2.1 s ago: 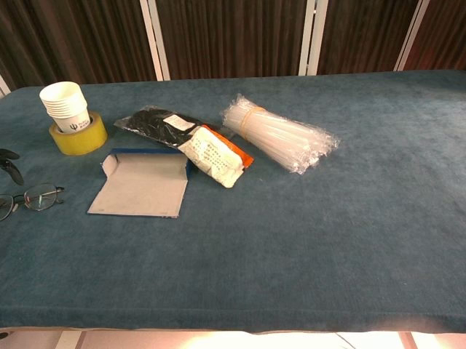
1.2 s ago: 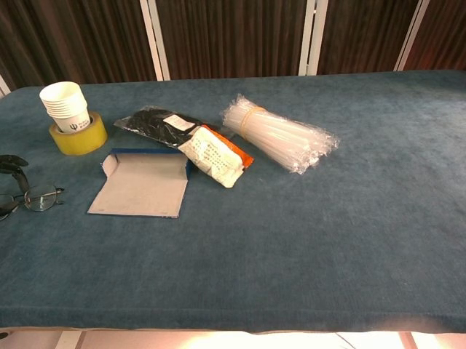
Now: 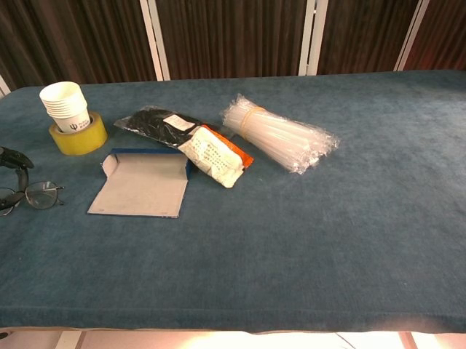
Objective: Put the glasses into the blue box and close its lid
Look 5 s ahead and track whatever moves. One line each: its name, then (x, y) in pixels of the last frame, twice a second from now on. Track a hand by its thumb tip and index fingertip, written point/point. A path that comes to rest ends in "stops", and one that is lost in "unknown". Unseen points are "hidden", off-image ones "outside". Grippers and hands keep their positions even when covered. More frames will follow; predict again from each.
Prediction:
wire-rimmed glasses: (22, 198) (62, 179) (117, 166) (130, 165) (123, 172) (123, 164) (127, 165) stops
blue glasses box: (142, 182) (142, 182) (142, 182) (138, 181) (125, 180) stops
left robot hand: (24, 193)/(23, 191) (60, 177)/(60, 173) (115, 164)/(116, 160) (129, 162)/(129, 159) (123, 168)/(124, 163) (121, 161)/(122, 157) (119, 162)/(121, 148) (114, 164)/(123, 135) (81, 207)/(97, 179) (89, 218)/(106, 187) (92, 219)/(108, 190)

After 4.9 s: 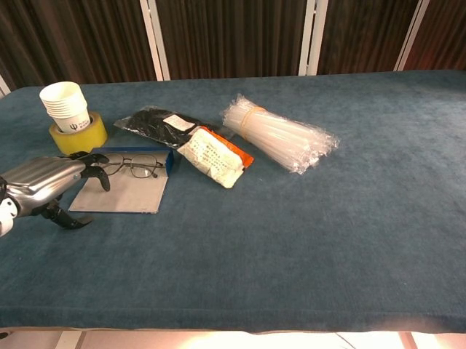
wire-rimmed glasses: (128, 165) (127, 165) (126, 166) (128, 165) (137, 160) (137, 157) (137, 157) (130, 161) hidden hidden hidden
blue glasses box: (123, 180) (122, 180) (121, 180) (122, 180) (131, 174) (136, 161) (135, 161) (125, 170) (105, 179) (103, 177) (103, 172)
left robot hand: (92, 220)/(108, 190) (91, 216)/(108, 190) (89, 215)/(106, 192) (91, 215)/(107, 192) (102, 206)/(112, 190) (109, 185)/(107, 178) (115, 178)/(110, 173) (107, 181)/(103, 170) (84, 181)/(81, 168) (81, 173)/(76, 160) (82, 167)/(77, 155)

